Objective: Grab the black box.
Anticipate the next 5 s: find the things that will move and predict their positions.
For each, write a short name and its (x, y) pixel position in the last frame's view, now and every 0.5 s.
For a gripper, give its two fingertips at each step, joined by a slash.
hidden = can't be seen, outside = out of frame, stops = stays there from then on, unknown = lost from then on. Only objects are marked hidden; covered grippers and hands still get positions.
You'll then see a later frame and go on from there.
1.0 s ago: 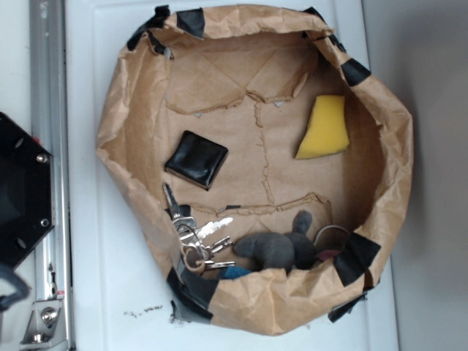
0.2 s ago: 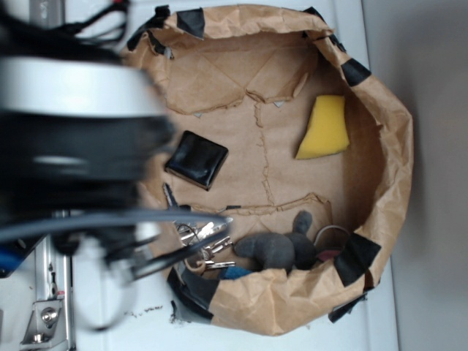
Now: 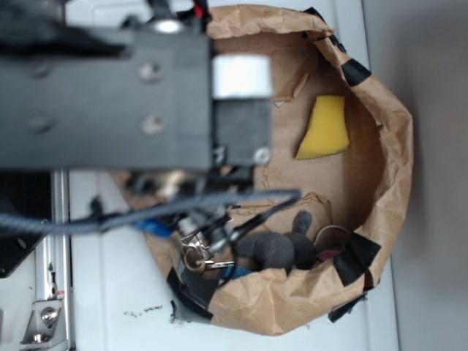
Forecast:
robot gripper: (190, 183)/(205, 113) (190, 165)/(206, 99) (195, 165)/(211, 99) (190, 172)/(206, 108) (189, 186)/(205, 123) (184, 177)/(206, 119) (177, 173)/(205, 118) (180, 180)/(205, 126) (184, 187)/(207, 132) (187, 180)/(205, 140) (200, 167)/(218, 130)

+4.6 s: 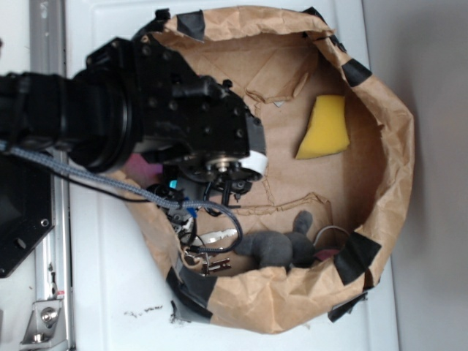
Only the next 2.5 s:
robot gripper: (187, 178)/(205, 141) (203, 164)/(221, 127) (219, 150)/(237, 114) (239, 143)/(254, 106) (261, 141)/(271, 102) (279, 139)/(285, 99)

